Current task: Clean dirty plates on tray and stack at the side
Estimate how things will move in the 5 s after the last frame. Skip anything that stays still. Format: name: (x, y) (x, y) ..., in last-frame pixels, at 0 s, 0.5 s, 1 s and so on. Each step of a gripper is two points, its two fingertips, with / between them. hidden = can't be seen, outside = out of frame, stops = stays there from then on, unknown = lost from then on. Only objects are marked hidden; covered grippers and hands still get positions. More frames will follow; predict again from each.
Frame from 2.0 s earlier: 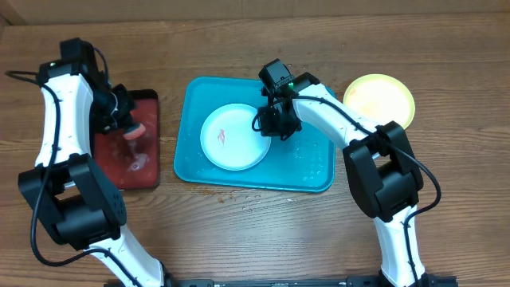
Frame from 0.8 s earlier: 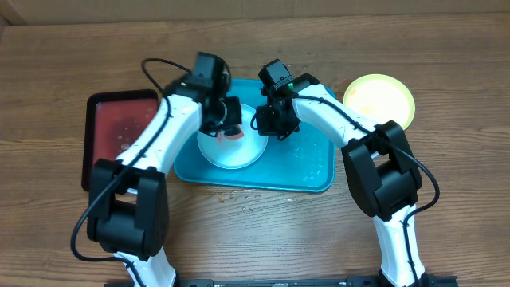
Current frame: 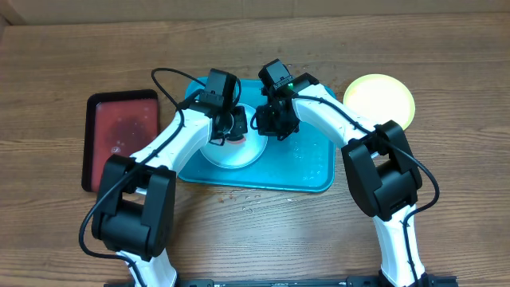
pink and green sponge: (236, 132) (235, 134) (234, 135) (230, 136) (224, 133) (224, 131) (224, 136) (214, 137) (232, 134) (227, 143) (212, 132)
robot's left gripper: (234, 124)/(237, 124) (227, 127)/(242, 125) (229, 123)/(242, 121) (232, 129)/(236, 128) (208, 130)/(208, 130) (231, 126)/(231, 126) (230, 137)/(230, 137) (207, 126)/(207, 126) (237, 130)/(237, 130) (223, 145)/(224, 145) (205, 121)/(205, 121)

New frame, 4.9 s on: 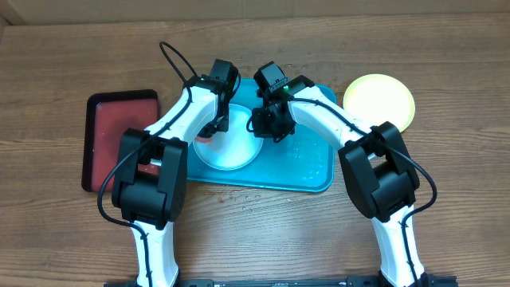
light blue plate: (228, 137) (229, 137) (229, 136) (229, 136) (229, 136) (230, 136) (230, 136) (233, 131) (255, 116) (251, 99) (272, 93)
pink and green sponge: (208, 131) (226, 137) (235, 140) (209, 137) (187, 122) (143, 129) (137, 143) stops
robot's left gripper: (201, 123)/(202, 123) (235, 123)/(236, 123) (236, 143)/(236, 143) (196, 135)/(196, 135) (181, 112)/(181, 112) (128, 124)/(128, 124) (129, 143)/(138, 137) (102, 119)/(115, 109) (88, 123)/(121, 99) stops
robot's right gripper: (263, 134)/(263, 134) (265, 134)/(265, 134) (265, 134)/(265, 134) (264, 134)/(264, 134) (265, 134)/(266, 134) (266, 133)/(266, 133) (266, 133)/(266, 133) (267, 126)/(267, 126) (283, 91)/(283, 91) (278, 77)/(278, 77) (287, 86)/(287, 86)

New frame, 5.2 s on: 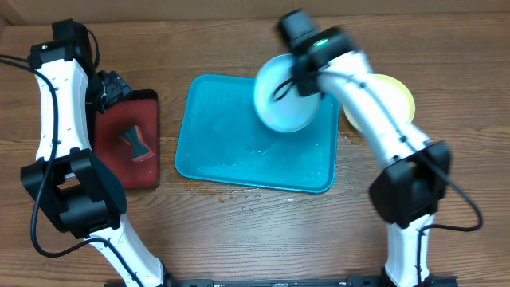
light blue plate: (288, 93) (370, 84) (378, 100) stops
robot's right gripper: (325, 80)/(325, 80) (409, 95)/(409, 95) (417, 110)/(421, 113) (391, 101)/(422, 122) (394, 112)/(438, 129) (376, 183)/(421, 192) (378, 179)/(424, 189) (367, 165)/(410, 161) (363, 169)/(405, 160) (360, 165)/(401, 156) (362, 165)/(403, 157)

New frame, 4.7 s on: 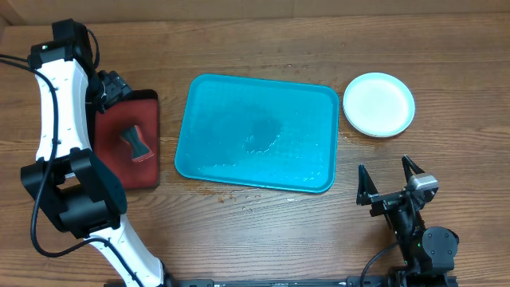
robot's left gripper: (88, 123)/(121, 99) (88, 123)/(121, 99) (88, 123)/(121, 99) (88, 123)/(121, 99) (88, 123)/(121, 99) (87, 123)/(120, 98) (81, 131)/(117, 101) (119, 153)/(156, 132) (127, 185)/(165, 169) (130, 173)/(173, 167) (138, 170)/(180, 167)

